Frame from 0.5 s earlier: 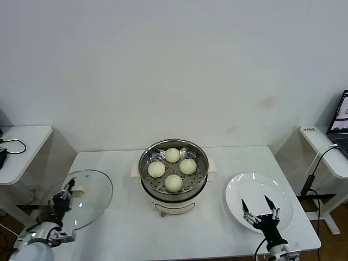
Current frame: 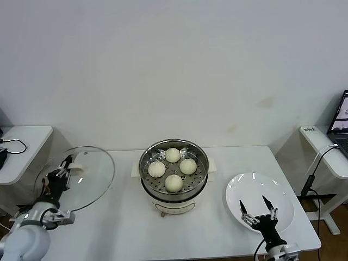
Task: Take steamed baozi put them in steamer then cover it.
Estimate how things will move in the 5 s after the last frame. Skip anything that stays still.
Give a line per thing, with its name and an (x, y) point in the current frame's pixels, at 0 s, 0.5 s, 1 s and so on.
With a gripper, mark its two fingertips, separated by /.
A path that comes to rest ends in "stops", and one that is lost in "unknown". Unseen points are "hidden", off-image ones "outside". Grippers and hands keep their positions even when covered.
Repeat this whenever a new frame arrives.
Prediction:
glass lid with cream handle: (75, 179) (108, 172) (142, 165) (166, 161) (172, 163) (173, 164) stops
robot's left gripper: (71, 157)/(72, 158) (107, 144)/(108, 146) (145, 140)/(145, 142) (166, 140)/(166, 142) (172, 142)/(172, 144) (171, 144)/(172, 145) (172, 145)/(172, 147) (174, 143)/(174, 150) (173, 143)/(175, 159) (141, 154)/(155, 170) (95, 189)/(123, 195)
robot's right gripper: (263, 196)/(242, 199) (258, 198)/(237, 202) (255, 200)/(234, 205) (252, 203)/(231, 209) (251, 204)/(230, 210) (251, 204)/(230, 210) (249, 204)/(228, 210) (248, 205)/(228, 210) (248, 206)/(227, 212) (246, 207)/(225, 213) (244, 208)/(223, 215)

